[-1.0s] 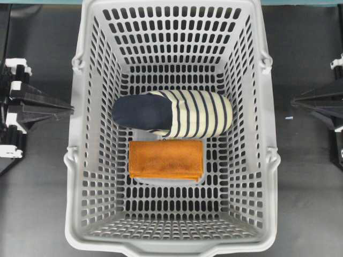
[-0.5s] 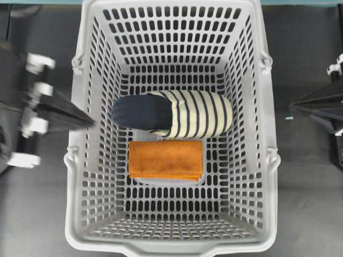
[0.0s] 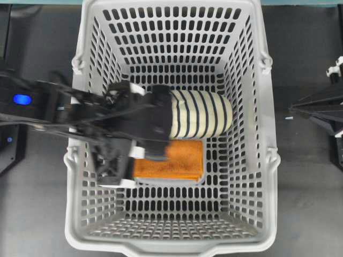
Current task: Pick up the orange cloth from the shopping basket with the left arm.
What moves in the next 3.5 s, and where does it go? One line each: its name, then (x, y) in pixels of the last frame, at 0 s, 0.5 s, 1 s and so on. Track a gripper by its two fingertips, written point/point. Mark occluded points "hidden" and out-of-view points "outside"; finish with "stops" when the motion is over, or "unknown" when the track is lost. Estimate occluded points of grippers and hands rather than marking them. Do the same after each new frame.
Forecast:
orange cloth: (166, 160) (166, 160) (166, 160) (165, 160) (165, 154) (164, 145) stops
left gripper: (148, 123)/(144, 158) (159, 132)/(155, 170) (158, 138)/(156, 175) (157, 143)/(156, 168) (155, 139)/(154, 145) (152, 125)/(151, 131) stops
right gripper: (289, 107)/(289, 110) (289, 108)/(289, 111) (288, 109)/(288, 112) (288, 109)/(288, 112) (290, 109)/(290, 112) (294, 108)/(294, 111) (296, 110)/(296, 113) (294, 112)/(294, 115)

